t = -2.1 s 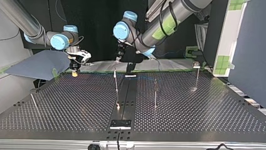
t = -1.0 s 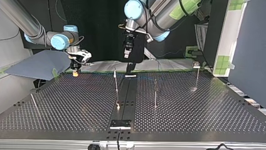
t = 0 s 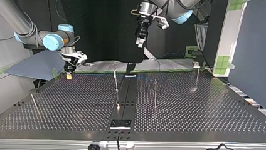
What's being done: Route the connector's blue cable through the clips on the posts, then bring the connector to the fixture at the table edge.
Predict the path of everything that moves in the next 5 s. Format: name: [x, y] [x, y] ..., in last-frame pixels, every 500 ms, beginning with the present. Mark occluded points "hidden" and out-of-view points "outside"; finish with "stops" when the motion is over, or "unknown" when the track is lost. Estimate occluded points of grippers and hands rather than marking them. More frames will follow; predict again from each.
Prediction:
small connector: [71, 77] [55, 84] [34, 83] [33, 81] [32, 84] [26, 86] [30, 86] [34, 86] [37, 86] [37, 87] [35, 88]
thin blue cable: [125, 75] [120, 73] [112, 73] [111, 73] [111, 73] [109, 73] [110, 73] stops
robot's left gripper: [139, 45] [146, 38] [149, 32] [147, 34] [148, 34] [149, 34] stops
robot's right gripper: [71, 75] [55, 83] [34, 82] [33, 80] [32, 83] [26, 85] [29, 85] [35, 84] [38, 85] [36, 86] [35, 87]

